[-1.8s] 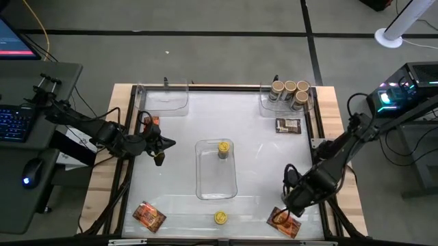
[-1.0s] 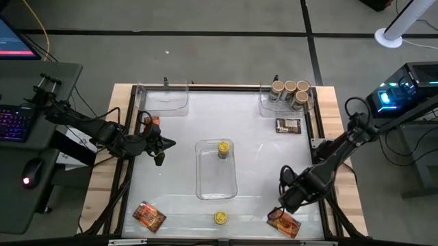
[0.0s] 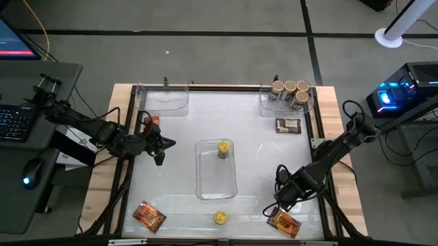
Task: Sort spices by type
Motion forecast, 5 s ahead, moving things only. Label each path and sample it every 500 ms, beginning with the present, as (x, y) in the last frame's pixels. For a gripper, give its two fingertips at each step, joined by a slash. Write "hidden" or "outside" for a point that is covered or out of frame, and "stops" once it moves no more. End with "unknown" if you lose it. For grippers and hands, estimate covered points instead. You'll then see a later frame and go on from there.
yellow-lidded spice jar: hidden (255, 166) (211, 154) hidden hidden (227, 158) stops
robot's left gripper: (176, 142)/(176, 142) (176, 142)/(176, 142) (175, 142)/(175, 142) (175, 141)/(175, 141) (175, 141)/(175, 141) (175, 141)/(175, 141) (173, 144)/(173, 144) (174, 144)/(174, 144) (173, 157)/(173, 157) (179, 167)/(179, 167) (180, 170)/(180, 170)
robot's right gripper: (289, 199)/(296, 191) (261, 171)/(267, 163) (219, 157)/(221, 147) (232, 168)/(235, 159) (232, 163)/(235, 153) (231, 164)/(236, 150) (233, 184)/(234, 168) (227, 222)/(227, 203) (218, 232)/(215, 213) (218, 230)/(214, 212) (222, 227)/(218, 210)

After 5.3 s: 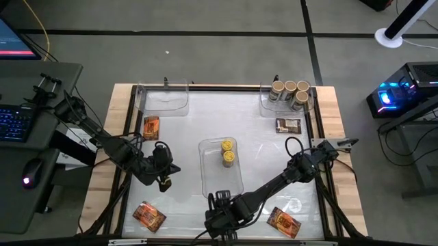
robot's left gripper: (180, 170)/(180, 170) (180, 163)/(180, 163) (174, 143)/(174, 143) (174, 143)/(174, 143) stops
robot's right gripper: (220, 225)/(218, 210) (212, 207)/(211, 194) (207, 157)/(211, 147) (210, 152)/(214, 142) (210, 150)/(214, 140) (212, 150)/(215, 139) (214, 147)/(217, 136) (215, 149)/(218, 138) (214, 146)/(218, 135) (216, 150)/(219, 135) (217, 149)/(219, 133)

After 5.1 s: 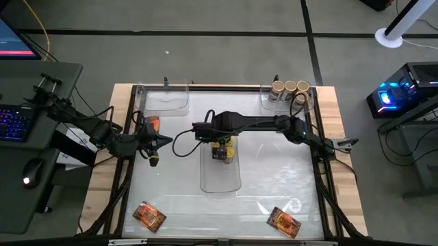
dark brown spice packet: (288, 126) (288, 126) (288, 126) (288, 126) (289, 126) (288, 127) hidden hidden hidden hidden (176, 95)
robot's left gripper: (172, 139)/(172, 139) (174, 133)/(174, 133) (175, 128)/(175, 128) (180, 120)/(180, 120) (189, 119)/(189, 119) (185, 120)/(185, 120) (166, 102)/(166, 102) (159, 91)/(159, 91) (153, 90)/(153, 90) (154, 91)/(154, 91) (156, 92)/(156, 92)
robot's right gripper: (219, 148)/(221, 133) (223, 144)/(225, 127) (255, 134)/(263, 120) (278, 125)/(293, 126) (277, 122)/(291, 122) (276, 129)/(287, 129) (278, 130)/(280, 129) (217, 87)/(218, 87) (172, 93)/(173, 92) (171, 90)/(174, 90) (166, 84)/(173, 84)

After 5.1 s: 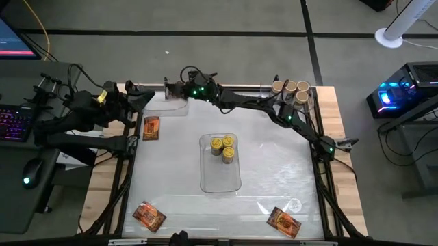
orange spice packet: (151, 128) (151, 128) (151, 128) (151, 128) (151, 128) (161, 126) (172, 124) (176, 116) (176, 105) (175, 98) (173, 97)
robot's left gripper: (156, 92)/(156, 92) (163, 98)/(163, 98) (166, 122)/(166, 122) (150, 124)/(159, 126) (148, 126)/(159, 124) (152, 130)/(156, 130) (169, 138)/(169, 138) (169, 102)/(169, 102) (171, 94)/(171, 94) (173, 95)/(173, 96) (173, 91)/(173, 97)
robot's right gripper: (166, 84)/(173, 84) (169, 73)/(174, 75) (200, 42)/(207, 40) (237, 49)/(247, 43) (241, 53)/(252, 46) (241, 53)/(252, 47) (241, 53)/(252, 47) (240, 52)/(250, 46) (235, 58)/(245, 52) (233, 63)/(244, 56) (232, 64)/(243, 58)

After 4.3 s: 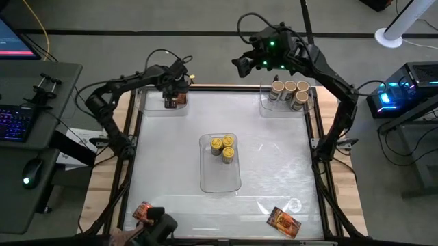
orange spice packet: (149, 217) (149, 217) (149, 217) (149, 217) (149, 217) (149, 217) (150, 217) (151, 217) hidden hidden (174, 124)
robot's left gripper: (174, 94)/(174, 95) (174, 93)/(174, 97) (177, 88)/(180, 95) (164, 129)/(169, 136) (147, 187)/(143, 197) (148, 209)/(143, 219) (148, 206)/(142, 215) (152, 213)/(146, 222) (150, 218)/(149, 220) (153, 192)/(153, 192) (172, 113)/(172, 113)

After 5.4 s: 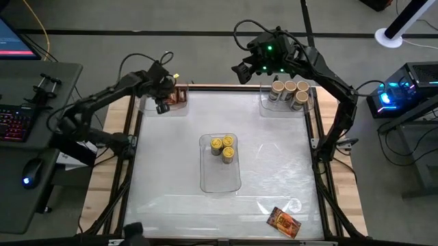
orange spice packet: (171, 98) (177, 101) (177, 105) stops
orange spice packet: (283, 222) (283, 222) (283, 222) (283, 222) (283, 222) (283, 222) (284, 222) (284, 223) (246, 181) (209, 138) (171, 96)
robot's left gripper: (167, 97)/(167, 97) (174, 103)/(174, 103) (174, 105)/(175, 108) (177, 103)/(179, 108) (178, 98)/(180, 103) (176, 97)/(178, 102) (178, 94)/(179, 99) (178, 93)/(179, 98) (172, 82)/(172, 88) (152, 76)/(150, 82) (152, 76)/(150, 82)
robot's right gripper: (233, 69)/(243, 61) (233, 69)/(244, 62) (233, 69)/(244, 62) (237, 70)/(248, 61) (259, 130)/(266, 119) (278, 215)/(288, 206) (280, 231)/(290, 221) (282, 228)/(289, 220) (291, 198)/(292, 198) (231, 122)/(231, 121) (179, 98)/(179, 97)

